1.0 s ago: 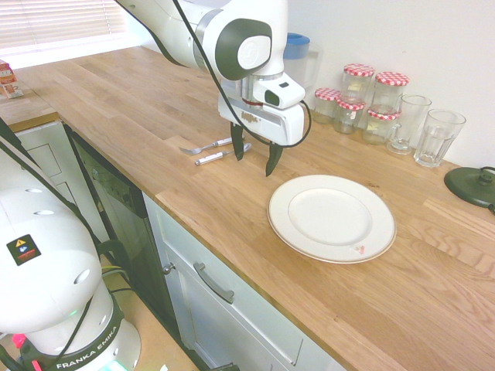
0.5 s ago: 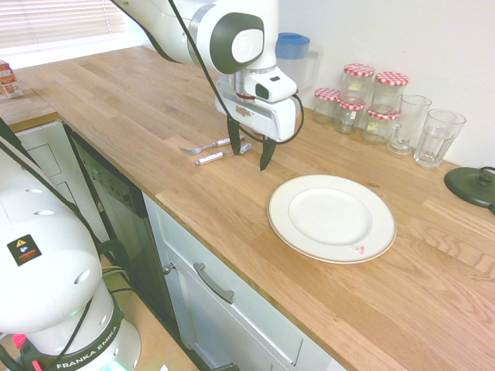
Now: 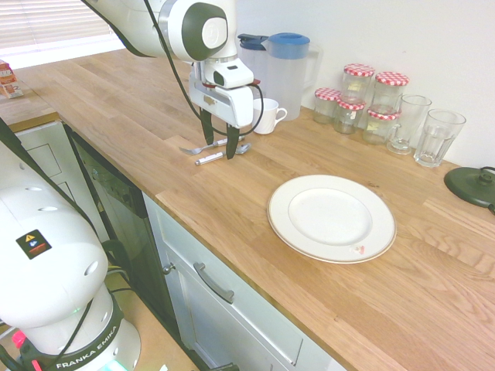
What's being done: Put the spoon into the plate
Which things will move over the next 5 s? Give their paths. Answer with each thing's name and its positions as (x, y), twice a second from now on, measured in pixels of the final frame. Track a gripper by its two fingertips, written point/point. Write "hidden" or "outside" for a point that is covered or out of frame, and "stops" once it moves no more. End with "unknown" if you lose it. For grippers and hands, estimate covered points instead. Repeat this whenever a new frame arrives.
white-handled spoon: (224, 155) (224, 155) (224, 155) (224, 155) (224, 155) (225, 152) (245, 135) (294, 128) (329, 183) (337, 205) (334, 211)
gripper: (178, 160)/(158, 149) (172, 166)/(152, 154) (174, 171)/(154, 159) (172, 171)/(157, 161) (166, 169)/(159, 164) (163, 166)/(162, 165) (179, 130)/(178, 129) (240, 133)/(238, 133) (276, 182)/(274, 182) (286, 205)/(284, 204) (283, 211)/(281, 210)

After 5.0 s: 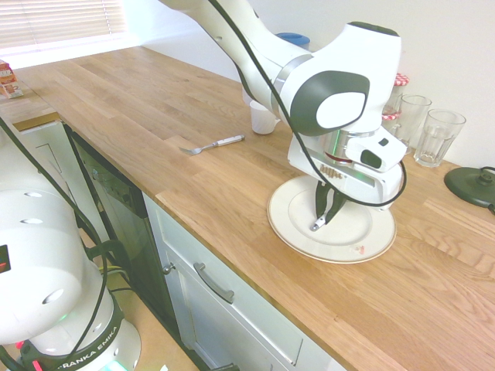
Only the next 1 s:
gripper: (283, 211)/(281, 210) (282, 212)/(280, 211) (280, 179)/(270, 175)

